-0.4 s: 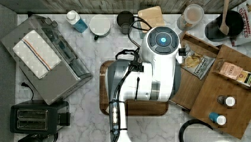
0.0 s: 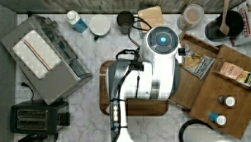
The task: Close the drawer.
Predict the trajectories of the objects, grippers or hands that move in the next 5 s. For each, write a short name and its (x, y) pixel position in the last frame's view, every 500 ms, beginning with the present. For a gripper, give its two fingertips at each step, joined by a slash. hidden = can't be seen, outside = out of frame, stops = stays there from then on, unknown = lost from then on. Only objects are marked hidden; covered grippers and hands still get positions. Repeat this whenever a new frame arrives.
wooden drawer: (188, 72) (188, 72) (188, 72) (188, 72) (188, 72) (188, 72) (188, 72) (196, 75) (204, 79) hidden hidden
gray bag of potato chips: (195, 62) (195, 62) (195, 62) (195, 62) (195, 62) (195, 62) (195, 62) (202, 65) (210, 69) hidden hidden
gripper: (148, 66)/(145, 64) (152, 55)/(149, 52) (152, 54)/(149, 52) (150, 54)/(148, 52) (152, 51)/(150, 50) (153, 49)/(150, 48) (155, 50)/(152, 49) (160, 58)/(157, 57) (172, 63)/(169, 62) (189, 71)/(186, 70) (194, 72)/(191, 71)

